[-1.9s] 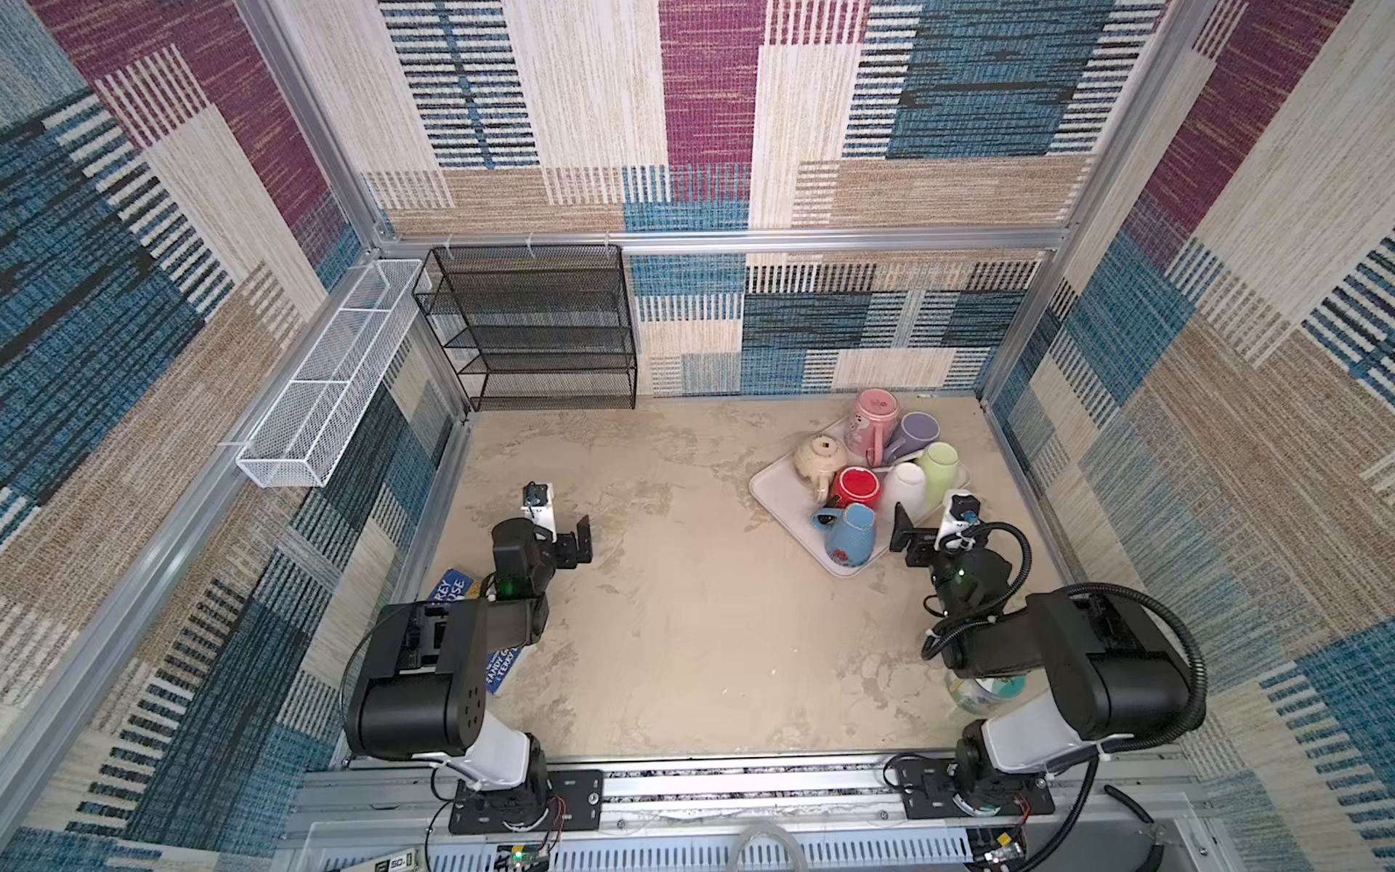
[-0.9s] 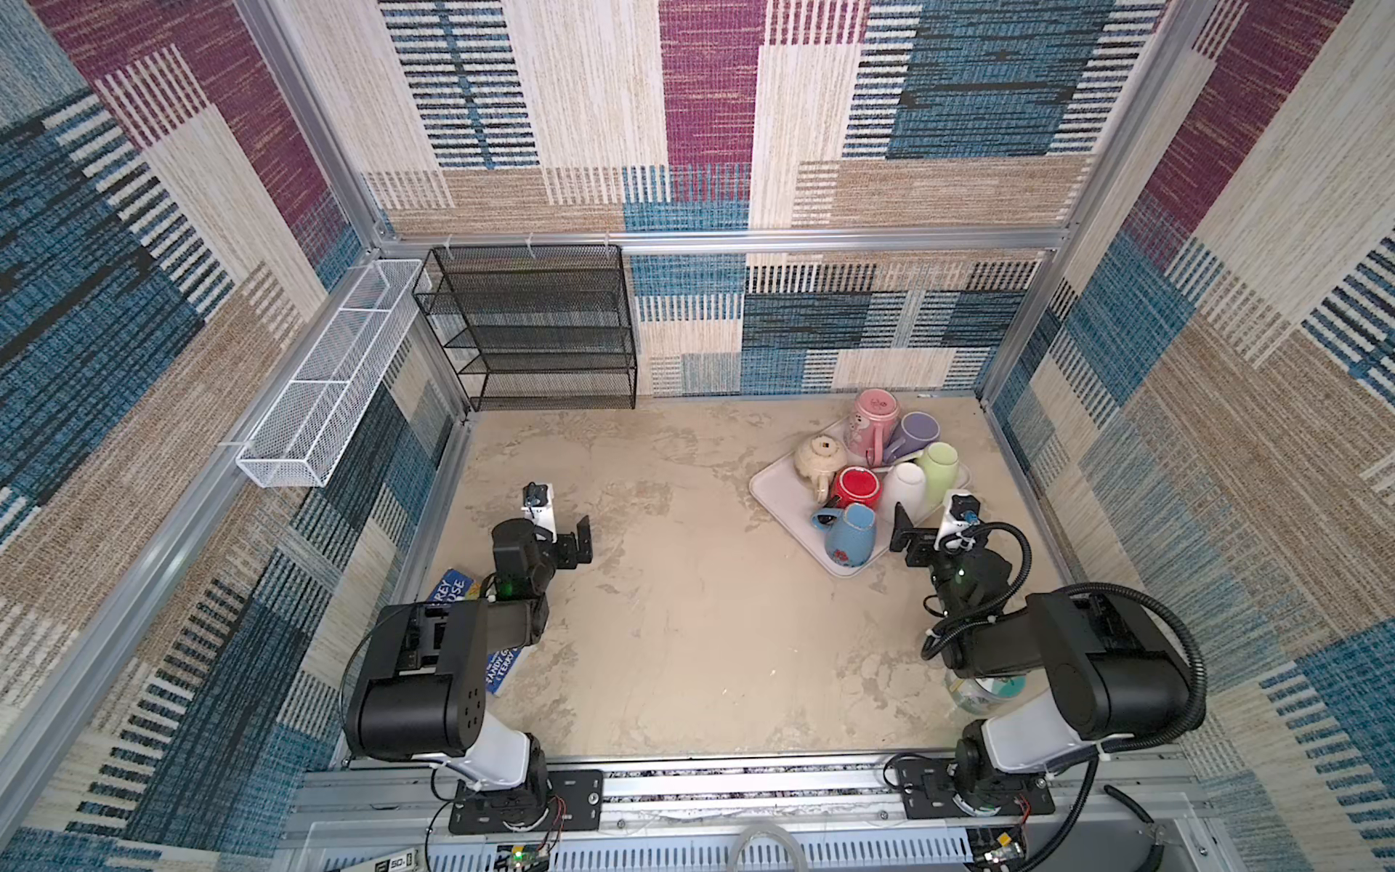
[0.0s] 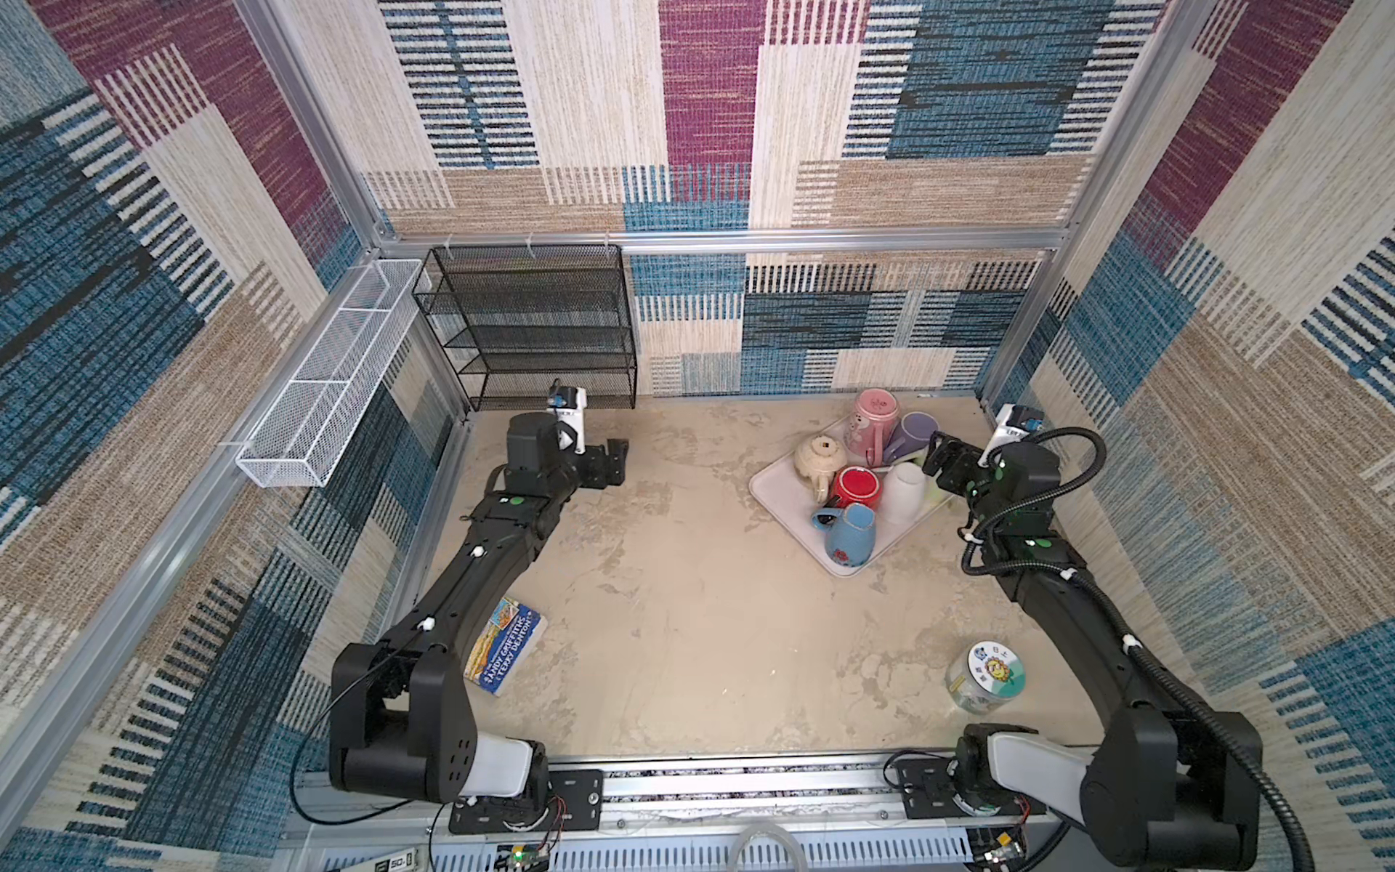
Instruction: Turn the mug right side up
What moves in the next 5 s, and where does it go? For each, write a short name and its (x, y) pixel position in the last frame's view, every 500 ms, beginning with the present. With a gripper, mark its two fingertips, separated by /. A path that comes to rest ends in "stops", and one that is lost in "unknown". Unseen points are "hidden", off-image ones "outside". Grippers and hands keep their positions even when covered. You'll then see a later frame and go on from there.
blue mug: (850, 534) (850, 534) (850, 534) (850, 534) (850, 534) (851, 535) (868, 548) (868, 560) stops
beige teapot: (820, 460) (820, 460) (820, 460) (820, 460) (820, 460) (820, 461) (823, 474) (817, 486) stops
robot's left gripper: (576, 442)/(625, 444) (695, 445)/(728, 453) (744, 465)/(767, 473) (744, 481)/(762, 487) (751, 490)/(761, 493) (753, 490)/(755, 490) (757, 512)/(759, 513) (729, 550)/(730, 550) (720, 552)/(726, 553) (742, 525)/(760, 529) (755, 524)/(772, 527)
robot's right gripper: (936, 435)/(984, 454) (961, 477)/(989, 504) (964, 484)/(982, 506) (970, 486)/(982, 504) (974, 481)/(986, 498) (975, 475)/(987, 492) (971, 476)/(982, 492) (962, 490)/(974, 507) (959, 482)/(969, 496) (957, 462)/(969, 476) (956, 462)/(966, 472)

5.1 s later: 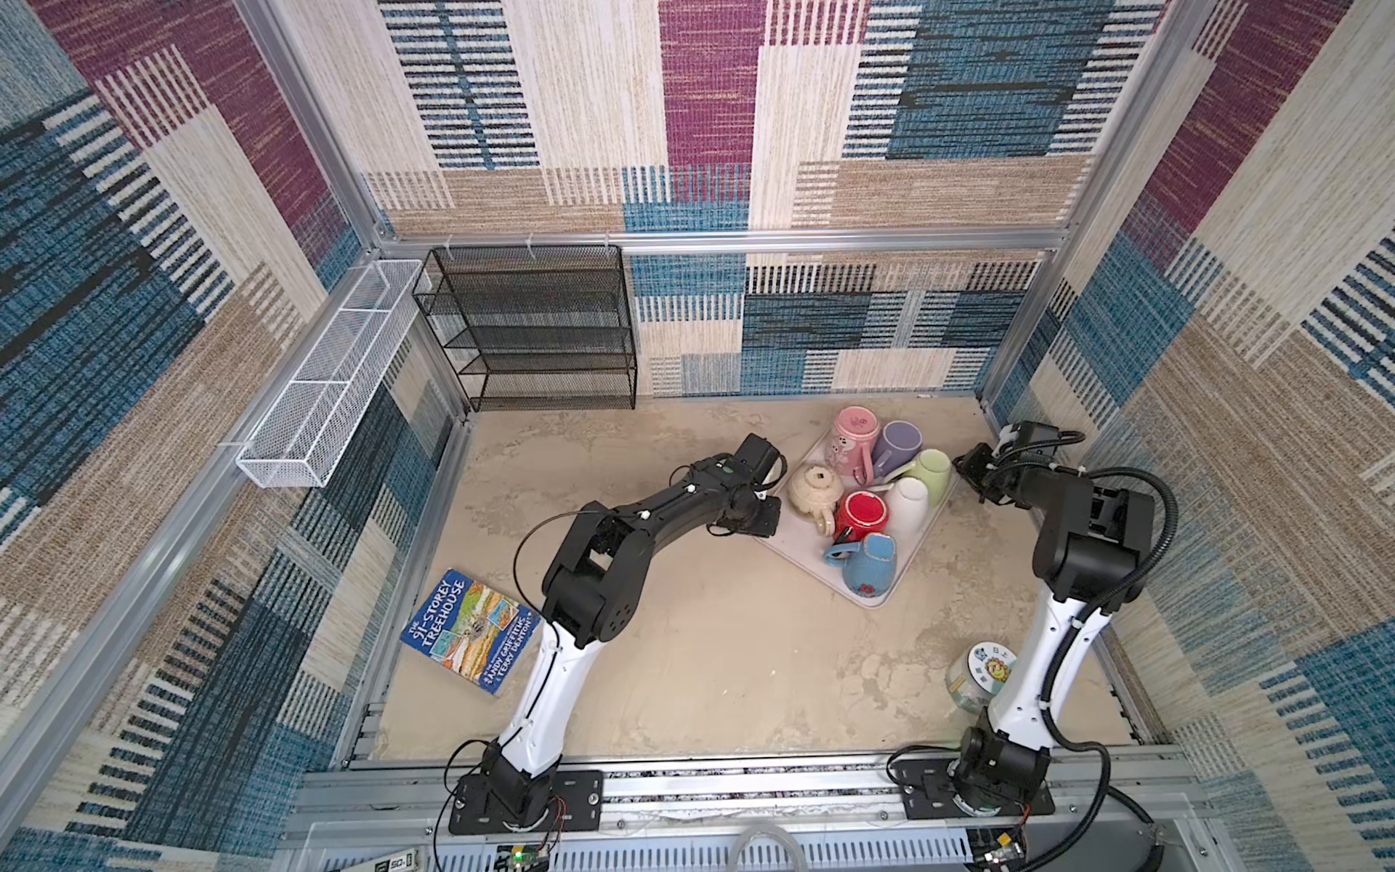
pale pink tray: (852, 512) (852, 512) (852, 512) (852, 512) (852, 512) (852, 512) (847, 517) (831, 532) (800, 562) (766, 590) (743, 600)
pink patterned mug: (852, 440) (852, 440) (852, 440) (852, 440) (852, 440) (852, 440) (847, 444) (828, 457) (791, 480) (761, 501) (752, 512)
purple mug: (896, 449) (896, 449) (896, 449) (896, 449) (896, 448) (895, 447) (889, 449) (871, 458) (835, 478) (807, 501) (799, 519)
light green mug: (926, 475) (926, 475) (926, 475) (926, 475) (924, 475) (922, 475) (915, 476) (898, 487) (863, 509) (832, 535) (817, 558)
white mug: (907, 506) (907, 506) (907, 506) (907, 506) (907, 507) (907, 508) (905, 512) (889, 525) (856, 551) (822, 578) (794, 598)
red mug: (861, 517) (861, 517) (861, 517) (861, 517) (861, 517) (861, 517) (857, 521) (844, 536) (810, 566) (773, 593) (742, 605)
blue mug: (868, 565) (868, 565) (868, 565) (868, 565) (869, 565) (870, 564) (869, 567) (857, 584) (825, 617) (785, 647) (741, 660)
beige teapot: (815, 490) (815, 490) (815, 490) (815, 490) (815, 490) (815, 490) (810, 495) (793, 512) (758, 540) (724, 563) (700, 567)
robot's left gripper: (758, 525)/(772, 527) (747, 520)/(768, 523) (747, 528)/(765, 530) (753, 523)/(767, 525) (754, 523)/(768, 525) (756, 524)/(766, 525) (756, 525)/(759, 526) (736, 548)/(739, 548) (700, 585)/(702, 585) (656, 605)/(659, 605) (628, 600)/(631, 599)
robot's right gripper: (955, 462)/(964, 470) (950, 460)/(958, 467) (951, 460)/(957, 465) (951, 461)/(960, 468) (948, 469)/(958, 476) (950, 471)/(955, 474) (949, 475)/(952, 477) (929, 487)/(931, 488) (896, 507)/(899, 508) (869, 532)/(872, 533) (861, 560)/(865, 561)

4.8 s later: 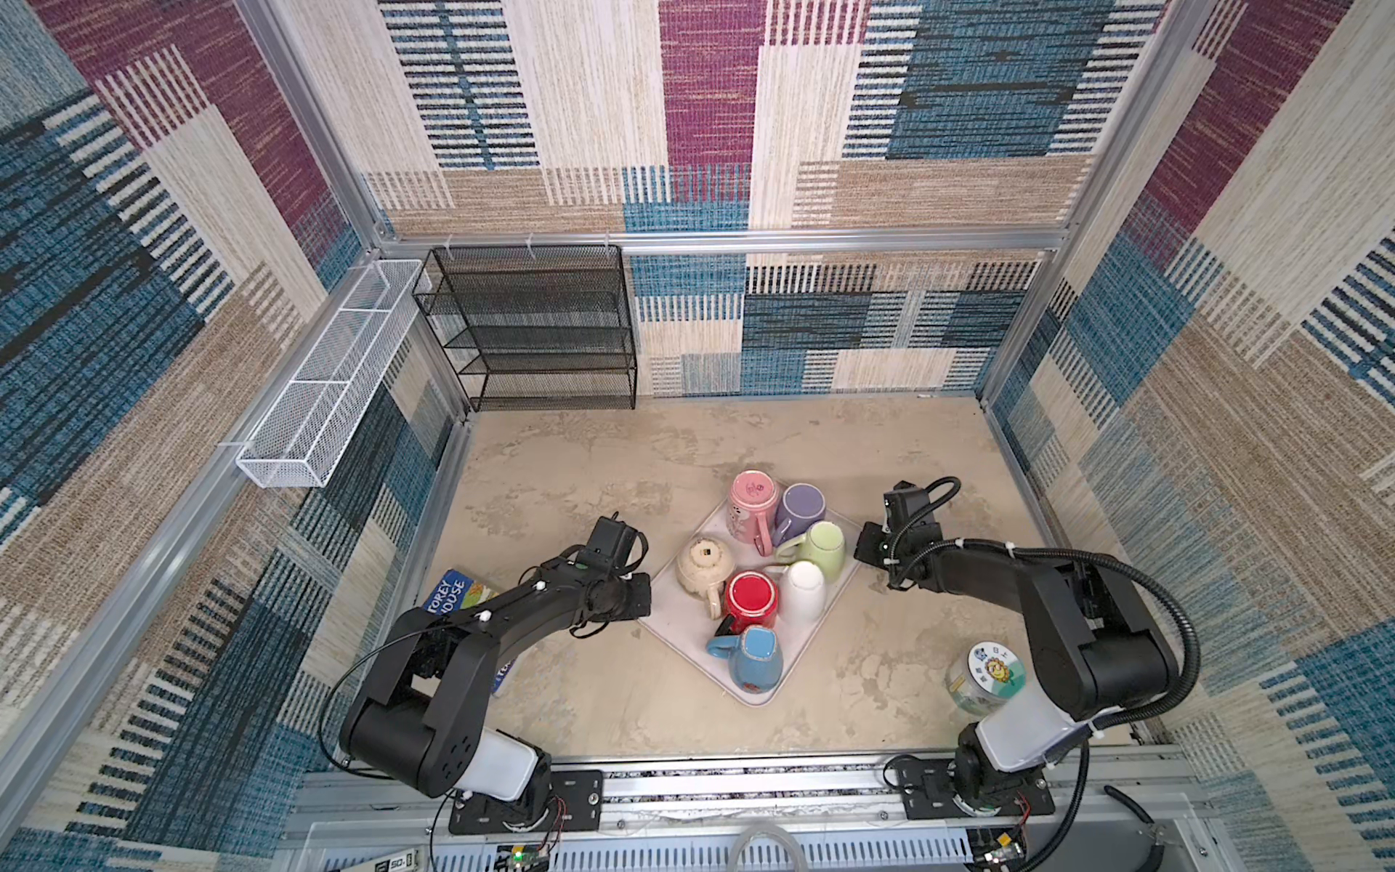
purple mug: (800, 512) (798, 532) (800, 547) stops
light green mug: (820, 549) (811, 576) (804, 597) stops
white mug: (802, 591) (778, 613) (765, 630) stops
red mug: (750, 602) (726, 613) (711, 621) stops
blue mug: (754, 656) (715, 667) (691, 674) stops
robot's left gripper: (637, 603)/(639, 603) (617, 595)/(620, 594) (610, 591)/(612, 590) (593, 550)/(633, 538) (627, 521)/(670, 524) (701, 529)/(735, 539) (728, 548)/(760, 558) (746, 546)/(776, 555) (739, 544)/(764, 551) stops
robot's right gripper: (863, 550)/(866, 551) (860, 586)/(863, 587) (859, 609)/(862, 610) (850, 569)/(880, 577) (841, 497)/(876, 502) (835, 498)/(866, 502) stops

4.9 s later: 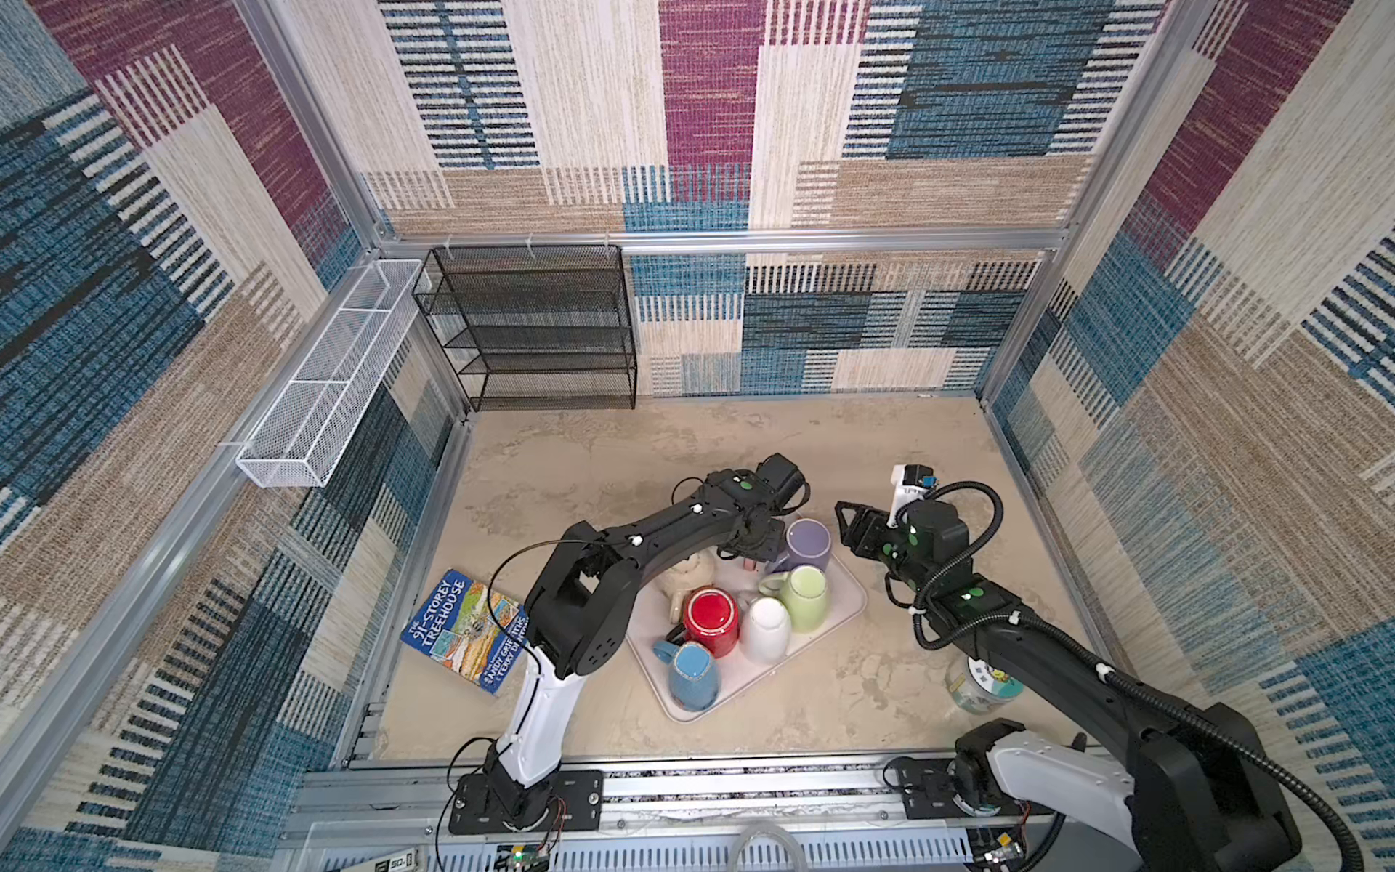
pink patterned mug: (754, 530) (754, 530) (756, 525) (760, 511) (765, 498) (770, 478) (776, 447) (778, 432) (780, 421) stops
robot's left gripper: (745, 544)/(760, 549) (749, 541)/(758, 544) (745, 539)/(754, 543) (740, 536)/(749, 540) (739, 529)/(748, 534) (746, 507)/(754, 511) (762, 481)/(768, 484) (770, 461)/(775, 463) stops
robot's right gripper: (838, 505)/(866, 513) (836, 506)/(864, 513) (835, 505)/(862, 511) (821, 509)/(847, 509) (828, 513)/(849, 504) (838, 539)/(849, 521) (831, 538)/(834, 518) (804, 515)/(802, 499) (795, 492)/(790, 488) (794, 475)/(790, 471) (789, 459)/(784, 457)

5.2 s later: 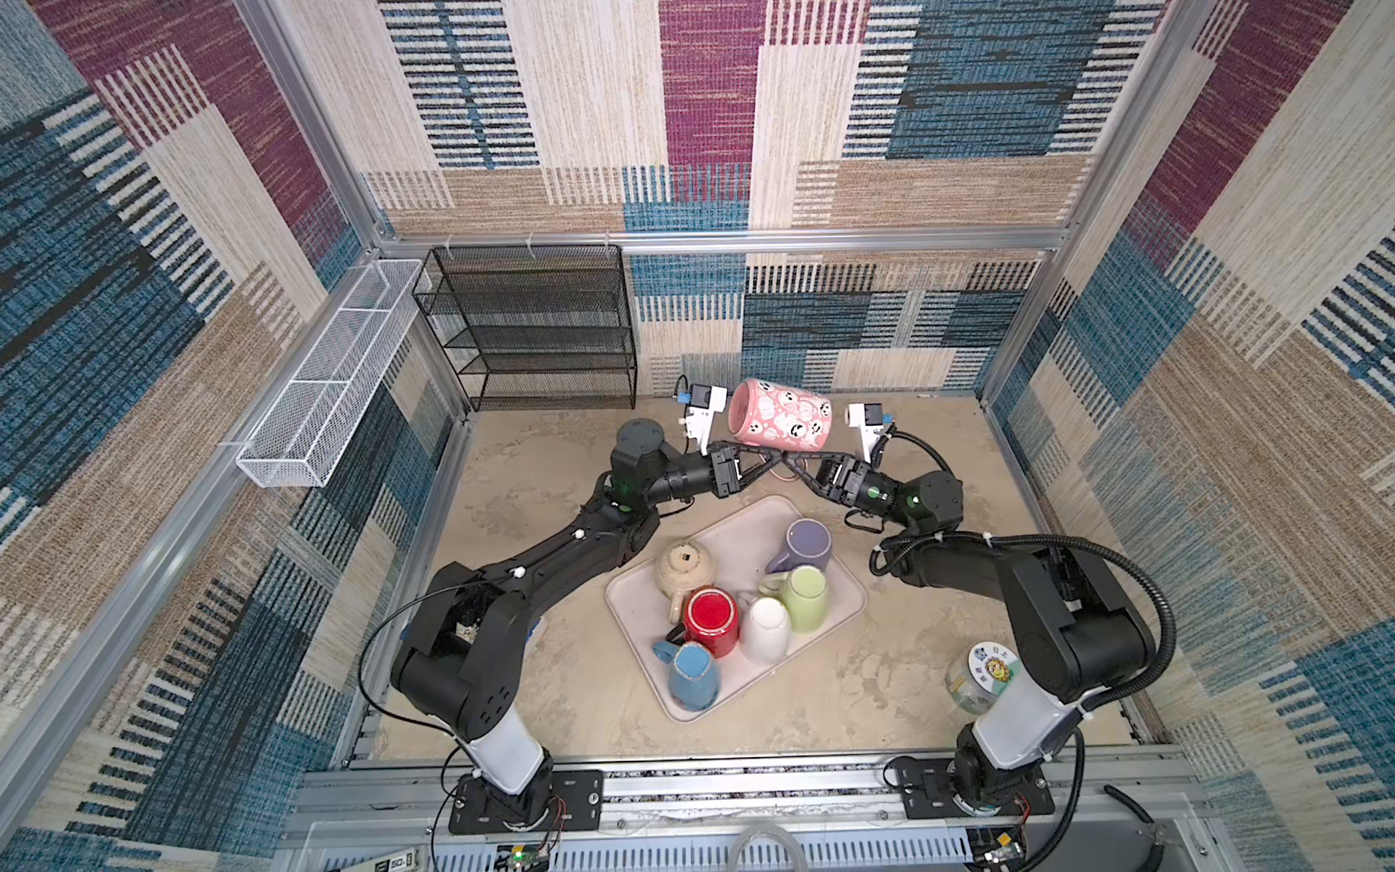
pink patterned mug: (780, 419) (778, 417) (778, 420) (778, 427) (801, 412) (840, 409) (871, 428) (885, 444) (894, 452) stops
robot's left gripper: (778, 455)/(781, 456) (777, 455)/(780, 456) (776, 458)/(779, 459) (769, 469)/(781, 477) (740, 487)/(765, 495) (687, 480)/(732, 485) (643, 502)/(698, 507) (619, 524)/(677, 533) (618, 526)/(676, 536) (623, 525)/(680, 535) (629, 512)/(686, 522)
robot's right gripper: (788, 456)/(783, 455) (784, 453)/(782, 453) (786, 456)/(784, 456) (796, 461)/(794, 457) (815, 453)/(815, 448) (848, 428)/(855, 429) (880, 456)/(890, 458) (892, 461)/(902, 462) (902, 469)/(912, 470) (900, 471)/(911, 472) (895, 456)/(930, 459)

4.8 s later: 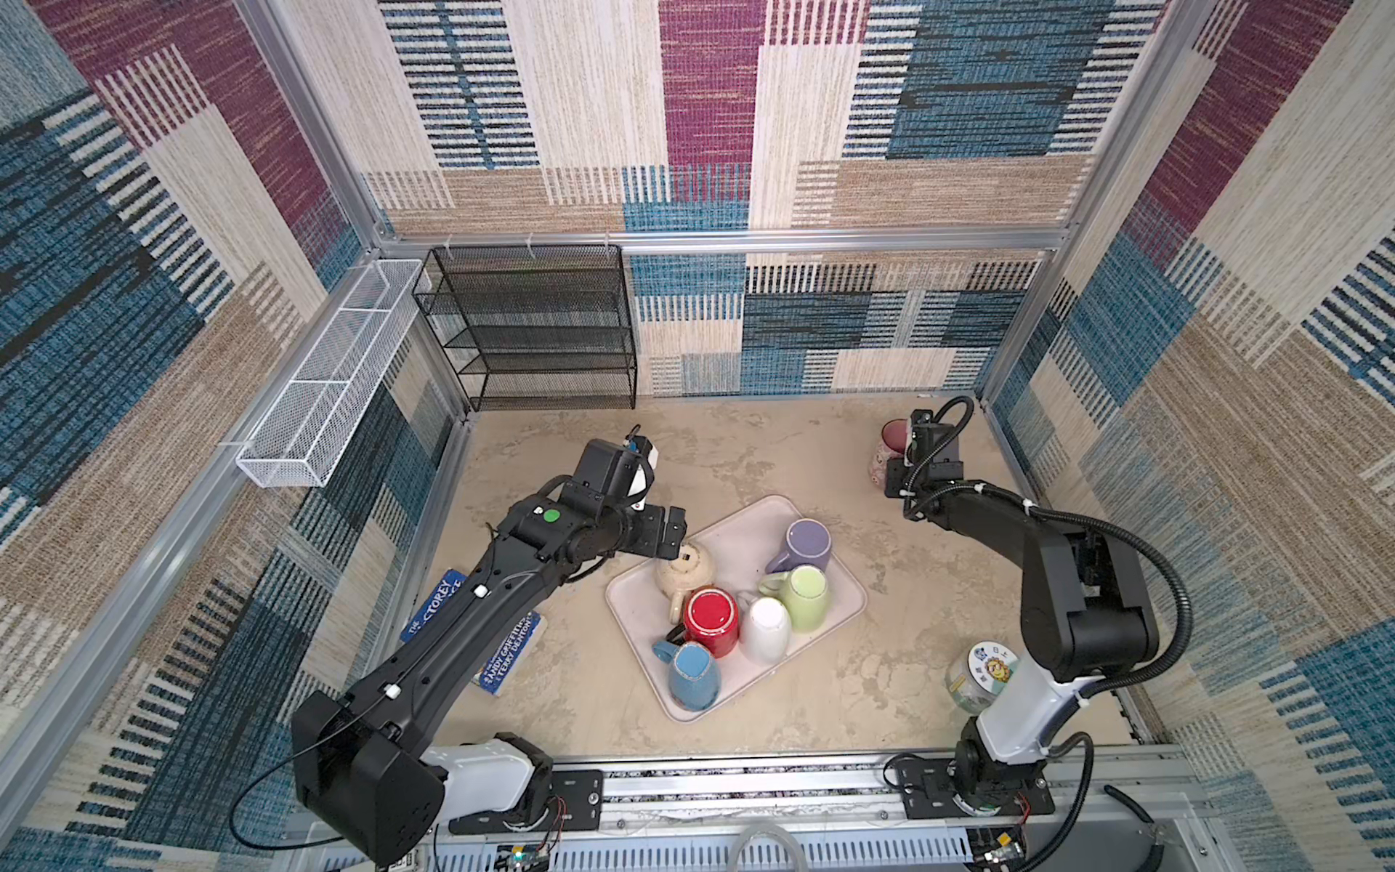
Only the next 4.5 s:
robot's left gripper: (627, 520)/(684, 529) (627, 517)/(684, 529) (625, 527)/(682, 539) (626, 528)/(681, 540) (627, 529)/(681, 541) (636, 529)/(682, 541) (674, 529)/(712, 543) (722, 529)/(755, 544) (744, 540)/(776, 555) (746, 546)/(773, 559)
robot's right gripper: (894, 469)/(918, 471) (884, 453)/(926, 459) (833, 504)/(867, 505) (835, 554)/(853, 556) (821, 554)/(839, 555) (805, 542)/(821, 543) (800, 538)/(819, 539) (819, 533)/(849, 537) (831, 534)/(864, 541) (831, 536)/(864, 543)

